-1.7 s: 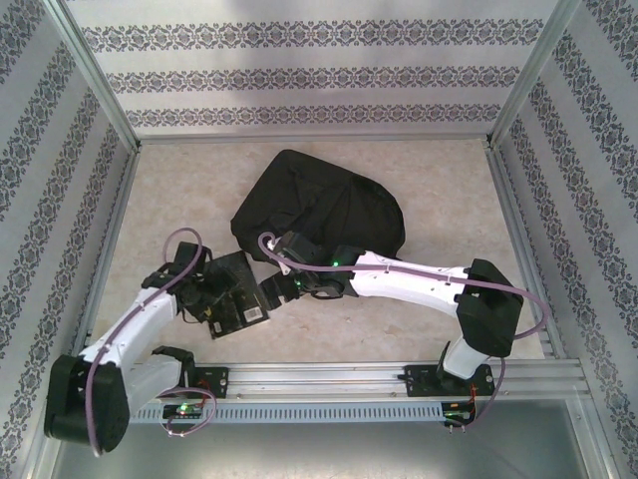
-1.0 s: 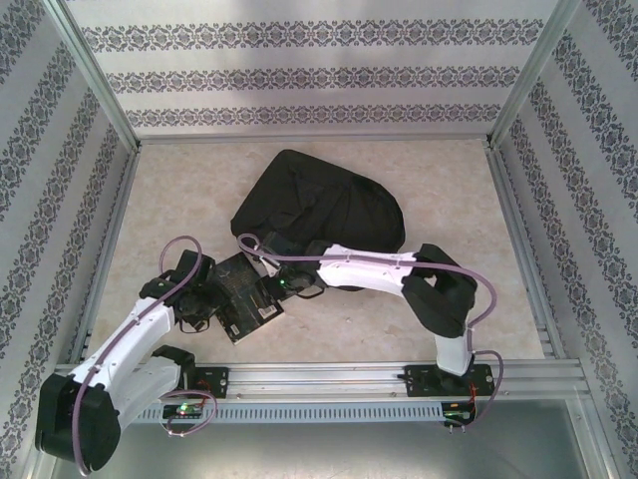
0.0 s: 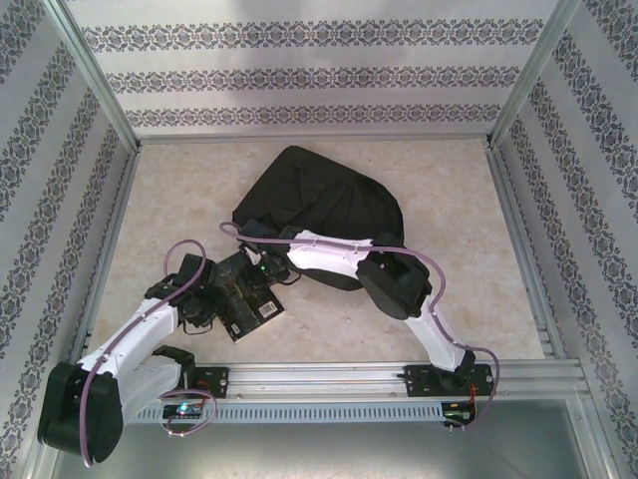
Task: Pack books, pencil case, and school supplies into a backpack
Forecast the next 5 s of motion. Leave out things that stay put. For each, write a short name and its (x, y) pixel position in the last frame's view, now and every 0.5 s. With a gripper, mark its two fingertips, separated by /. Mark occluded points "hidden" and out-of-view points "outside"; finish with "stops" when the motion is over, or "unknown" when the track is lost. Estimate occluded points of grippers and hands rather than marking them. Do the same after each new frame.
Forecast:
dark paperback book: (242, 297) (241, 294) (239, 291) (243, 280) (264, 238) (276, 223) (290, 220) (298, 217) (288, 191) (283, 173) (293, 177)
left gripper: (225, 302)/(213, 315) (225, 302)/(213, 315) (225, 301)/(213, 314) (230, 285)/(224, 298) (252, 245)/(249, 254) (273, 230)/(268, 236) (282, 232)/(277, 237) (287, 229)/(281, 227) (279, 203)/(275, 206) (277, 186)/(274, 193) (288, 188)/(285, 195)
right gripper: (240, 277)/(250, 292) (243, 274)/(261, 283) (245, 279)/(264, 283) (251, 276)/(265, 278) (274, 242)/(279, 248) (291, 232)/(295, 237) (308, 231)/(312, 236) (316, 228)/(320, 234) (319, 221)/(322, 228) (319, 210)/(322, 219) (315, 196)/(318, 205)

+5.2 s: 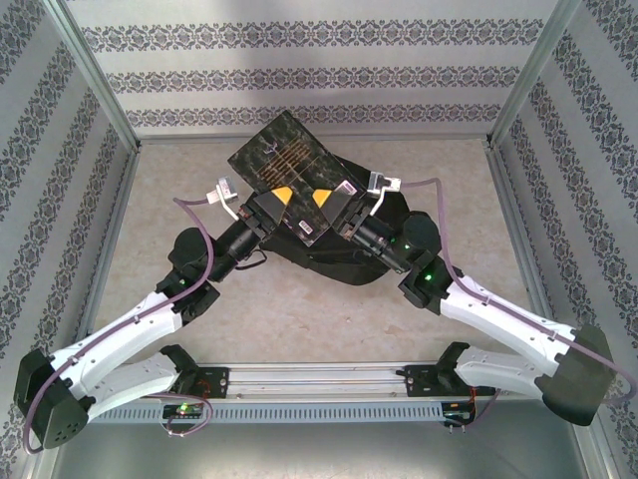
dark paperback book: (296, 178) (384, 198) (462, 215) (492, 222) (487, 222) (477, 223) (463, 225) (451, 226) (453, 226) (454, 226) (436, 221)
left gripper: (291, 189)/(288, 196) (333, 187)/(330, 200) (376, 200)/(370, 216) (409, 250)/(393, 262) (404, 246)/(388, 260) (395, 237)/(380, 250) (389, 229)/(376, 241) (400, 238)/(386, 250) (402, 247)/(388, 258) (397, 242)/(389, 250) (365, 206)/(361, 214)
right gripper: (314, 193)/(317, 202) (388, 213)/(392, 220) (454, 230)/(458, 237) (478, 237)/(481, 245) (473, 237)/(477, 245) (465, 236)/(469, 244) (454, 233)/(458, 241) (448, 231)/(452, 238) (450, 231)/(454, 238) (451, 231)/(455, 238) (435, 224)/(438, 232)

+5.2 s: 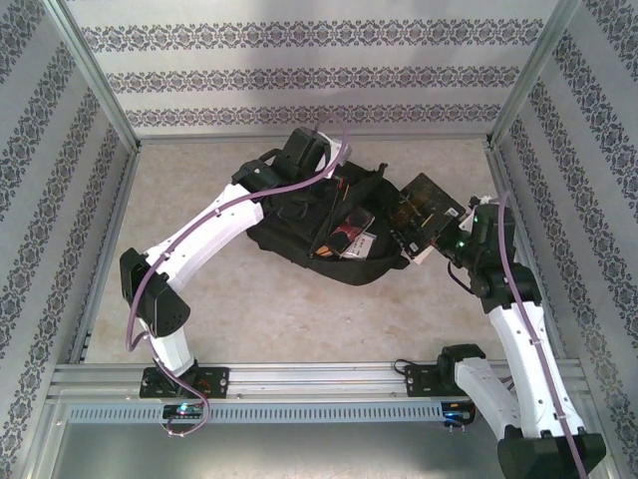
dark paperback book: (424, 218) (387, 213) (370, 224) (350, 220) (332, 209) (331, 211) (332, 214) (332, 215) hidden hidden hidden
black backpack: (326, 214) (324, 212) (320, 212) (316, 211) (310, 203) (306, 202) stops
left gripper: (347, 187)/(345, 195) (317, 173)/(316, 181) (313, 173)/(312, 181) (315, 174)/(314, 182) (320, 173)/(319, 181) (327, 173)/(326, 181) (354, 202)/(352, 210) (367, 204)/(364, 214) (316, 192)/(316, 205) (272, 183)/(274, 198) (260, 212)/(254, 230)
right gripper: (425, 220)/(428, 228) (396, 216)/(401, 223) (383, 226)/(387, 233) (359, 218)/(363, 225) (335, 202)/(339, 211) (350, 193)/(350, 209) (388, 200)/(383, 217) (388, 212)/(382, 229) (341, 227)/(342, 243) (301, 241)/(308, 256) (286, 245)/(298, 258)

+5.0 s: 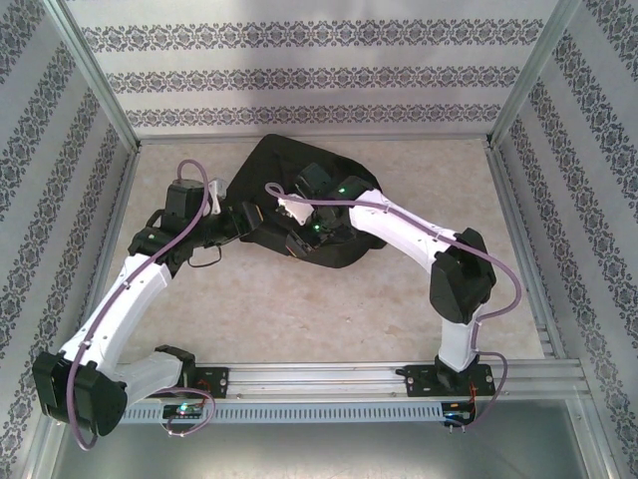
black backpack: (302, 201) (302, 201) (302, 201) (302, 201) (302, 201) (302, 201) (302, 201) (302, 201) (303, 201) (303, 204) (300, 214)
left gripper: (260, 212)/(254, 230) (260, 213)/(253, 231) (259, 214)/(252, 233) (265, 221)/(248, 245) (268, 226)/(248, 250) (268, 226)/(253, 245) (268, 227)/(257, 241) (268, 227)/(257, 240) (267, 227)/(256, 239) (264, 225)/(254, 237) (254, 220)/(243, 232)
right gripper: (286, 245)/(298, 258) (288, 241)/(298, 254) (285, 242)/(295, 253) (290, 240)/(298, 250) (292, 238)/(299, 248) (291, 238)/(298, 248) (291, 239)/(297, 249) (295, 241)/(301, 250) (308, 245)/(314, 254) (318, 251)/(325, 261) (290, 268)/(297, 278)

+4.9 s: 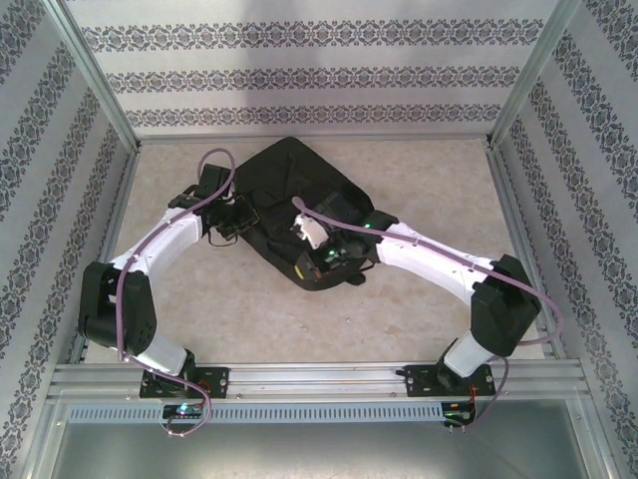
black backpack: (301, 212) (294, 223) (293, 225) (293, 225) (293, 225) (293, 225) (287, 227) (275, 232) (270, 236) stops
left gripper: (257, 219)/(248, 229) (242, 227)/(222, 247) (252, 249)/(234, 267) (253, 253)/(243, 265) (252, 253)/(244, 261) (250, 252)/(242, 260) (246, 240)/(230, 255) (238, 220)/(209, 247) (229, 250)/(203, 277) (226, 270)/(208, 289) (223, 275)/(210, 288)
right gripper: (296, 268)/(303, 278) (267, 264)/(271, 276) (262, 263)/(265, 275) (266, 266)/(268, 278) (274, 274)/(277, 284) (288, 280)/(292, 290) (276, 280)/(280, 291) (241, 274)/(245, 287) (230, 274)/(234, 287) (232, 277)/(236, 290) (235, 280)/(239, 292)

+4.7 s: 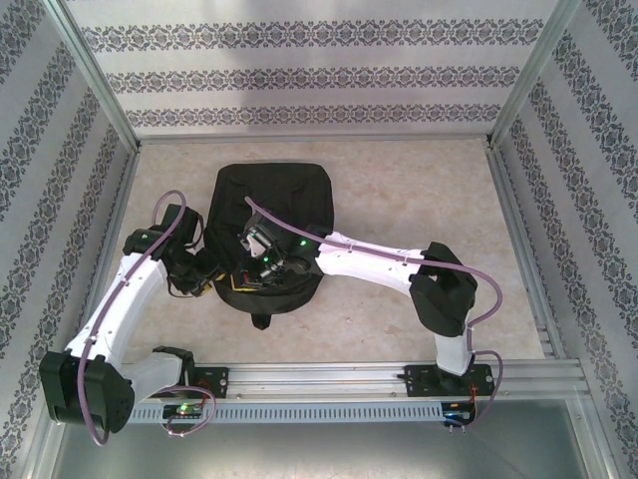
black backpack: (269, 237) (269, 237) (269, 237) (269, 237) (264, 235) (260, 232) (256, 231) (256, 231) (256, 231) (258, 229) (269, 229)
left gripper: (224, 273)/(208, 289) (223, 275)/(211, 287) (221, 277)/(213, 284) (218, 276)/(211, 283) (203, 235)/(189, 252) (210, 255)/(194, 278) (216, 274)/(198, 301) (214, 278)/(201, 298) (212, 282)/(203, 295) (213, 282)/(206, 292) (226, 260)/(203, 283)
right gripper: (231, 277)/(235, 290) (238, 282)/(242, 293) (245, 286)/(248, 296) (278, 285)/(282, 295) (257, 279)/(261, 292) (241, 275)/(243, 289) (225, 271)/(226, 285) (246, 271)/(247, 283) (266, 271)/(269, 281) (291, 259)/(294, 268) (324, 242)/(324, 251)

